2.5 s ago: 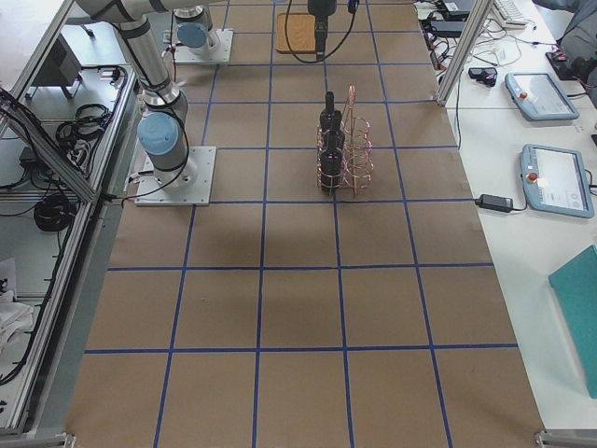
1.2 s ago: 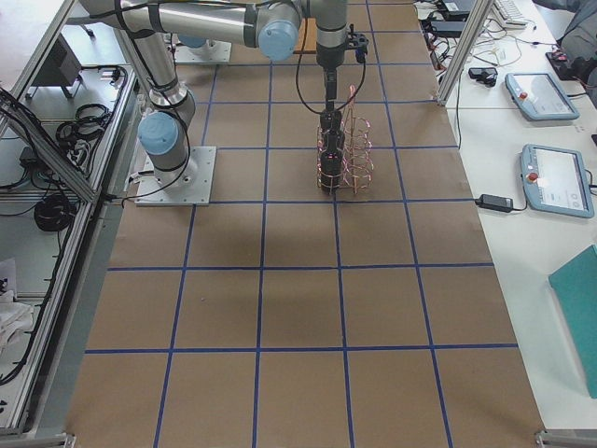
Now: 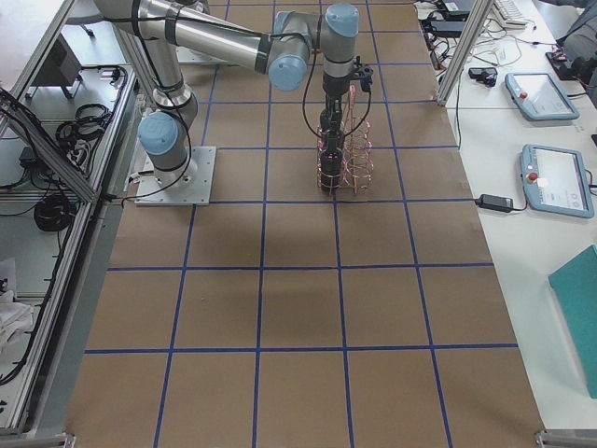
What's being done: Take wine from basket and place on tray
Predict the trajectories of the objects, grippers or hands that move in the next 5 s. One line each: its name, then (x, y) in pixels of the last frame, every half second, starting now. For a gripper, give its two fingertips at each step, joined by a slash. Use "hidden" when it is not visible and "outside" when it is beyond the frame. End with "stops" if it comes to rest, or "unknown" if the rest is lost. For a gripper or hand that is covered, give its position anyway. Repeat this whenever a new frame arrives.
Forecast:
dark wine bottle: (333, 144) (333, 144) (333, 144) (333, 144) (333, 144) (326, 131) (313, 109) (300, 86) (296, 67) stops
robot's right gripper: (332, 118)/(333, 127) (334, 119)/(334, 126) (334, 114)/(336, 129) (335, 116)/(337, 130) (333, 117)/(334, 130) (330, 120)/(331, 127) (337, 96)/(338, 103) (306, 50)/(306, 58) (295, 30)/(294, 36) (303, 33)/(301, 38) (302, 40)/(300, 45)

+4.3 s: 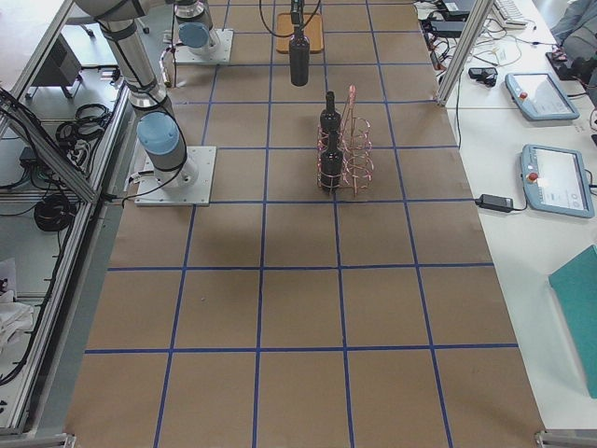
robot's left gripper: outside outside outside outside outside outside/(305, 11) (305, 15)/(301, 28) (308, 33)/(304, 45) (304, 42)/(299, 52) (302, 45)/(299, 53) (302, 47)/(299, 54)
robot's right gripper: (300, 29)/(298, 35) (303, 38)/(301, 43) (301, 39)/(299, 46) (312, 31)/(308, 46) (328, 42)/(327, 59) (325, 51)/(327, 68) (324, 54)/(325, 71) stops

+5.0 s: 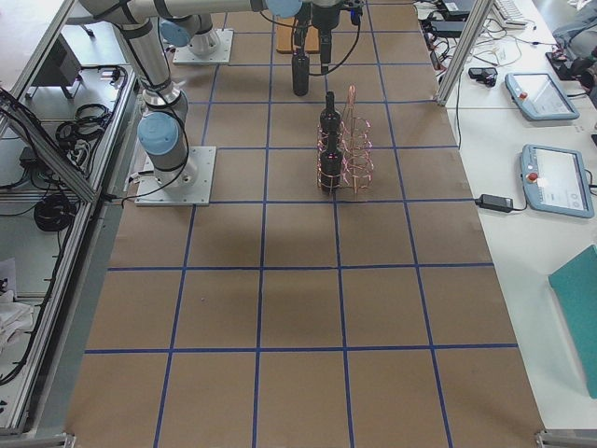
dark wine bottle: (300, 69) (302, 68) (311, 51) (320, 33) hidden hidden (312, 6) (311, 7) (309, 10) stops
robot's left gripper: (302, 47)/(299, 54) (303, 47)/(301, 52) (310, 36)/(308, 41) (323, 7)/(321, 12) outside outside outside outside outside stops
robot's right gripper: (324, 56)/(325, 73) (323, 55)/(324, 73) (324, 56)/(324, 73) (322, 58)/(323, 75) (322, 58)/(323, 75) (323, 60)/(324, 77) (326, 59)/(326, 75) (323, 62)/(324, 79) (315, 68)/(315, 85) (316, 63)/(316, 80) (317, 59)/(317, 75)

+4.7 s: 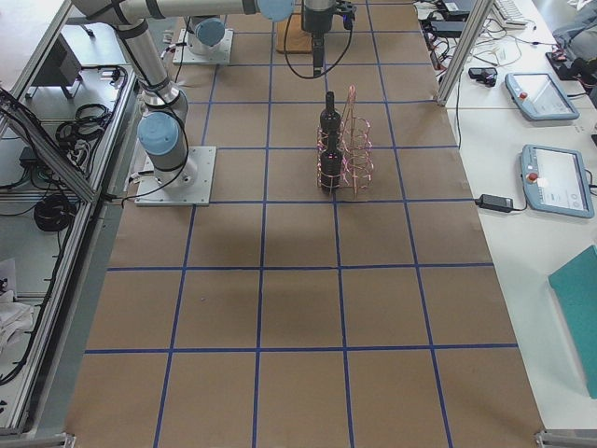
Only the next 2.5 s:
robot's right gripper: (316, 60)/(317, 77) (317, 58)/(318, 75) (317, 54)/(318, 71) (316, 42)/(317, 60) stops

